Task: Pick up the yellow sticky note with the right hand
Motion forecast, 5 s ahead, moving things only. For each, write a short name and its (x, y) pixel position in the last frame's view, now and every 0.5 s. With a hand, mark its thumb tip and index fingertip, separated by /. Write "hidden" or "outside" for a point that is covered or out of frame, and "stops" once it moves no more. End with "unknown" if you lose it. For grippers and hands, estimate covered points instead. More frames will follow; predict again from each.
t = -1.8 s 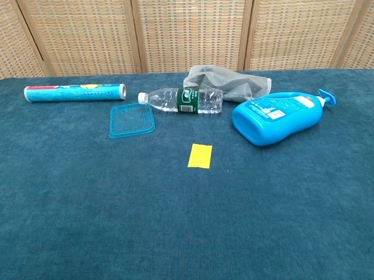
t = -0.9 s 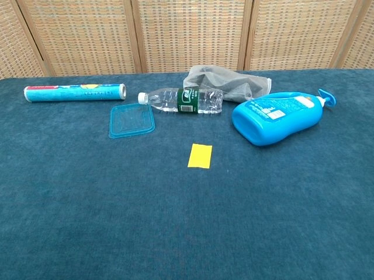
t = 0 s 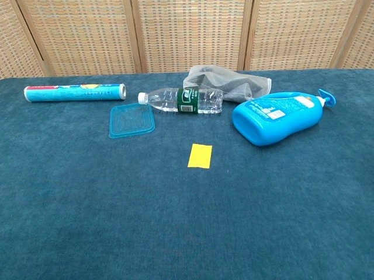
right robot hand: outside (361, 150)/(318, 65) (264, 169)/(219, 85) (222, 169)/(191, 96) (188, 168)/(169, 107) (189, 170)/(172, 114) (191, 173)/(175, 118) (196, 169)/(181, 118) (197, 153)/(183, 112) (194, 150)/(178, 109) (195, 167)/(180, 121)

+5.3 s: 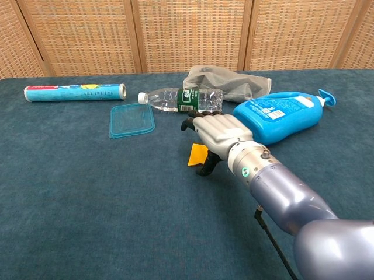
yellow sticky note: (200, 155) (200, 155) (200, 153) (200, 153) (200, 152) (200, 151) (198, 148) (195, 136) (200, 112) (235, 77) (299, 66)
right robot hand: (197, 172)/(182, 129) (195, 165)/(184, 128) (197, 161)/(192, 146) (197, 160)/(199, 153) (199, 158)/(200, 153) (198, 156)/(199, 151) (195, 149)/(196, 144) (191, 134)/(191, 129) (200, 108)/(201, 103) (237, 73)/(241, 68) (304, 64)/(315, 58)

